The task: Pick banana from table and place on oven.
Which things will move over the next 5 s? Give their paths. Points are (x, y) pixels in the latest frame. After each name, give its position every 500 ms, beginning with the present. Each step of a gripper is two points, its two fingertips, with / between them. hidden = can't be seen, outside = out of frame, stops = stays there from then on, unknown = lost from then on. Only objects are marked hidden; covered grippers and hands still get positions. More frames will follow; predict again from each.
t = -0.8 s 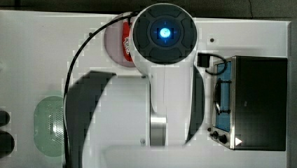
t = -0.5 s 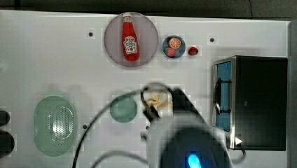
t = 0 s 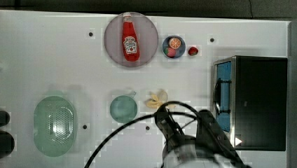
peeled yellow toy banana: (159, 101) hidden (159, 101) (159, 101) (159, 101) (160, 99) (160, 95) (182, 91) (219, 86) (237, 94) (251, 104)
gripper: (186, 147)/(167, 116) (171, 112)/(156, 90) (166, 111)/(155, 93) (170, 109)/(159, 92) (164, 108)/(156, 96) (166, 102)/(162, 95) (165, 99)/(159, 91) (172, 96)/(164, 84) (229, 90)/(222, 79) (284, 108)/(276, 99) (278, 115)/(270, 105)

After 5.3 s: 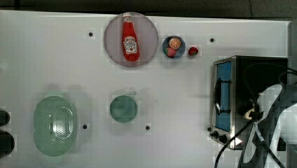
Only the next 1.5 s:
gripper: (277, 118)/(265, 103) (283, 117)/(265, 98) (258, 115)/(237, 92) (169, 101)/(147, 75)

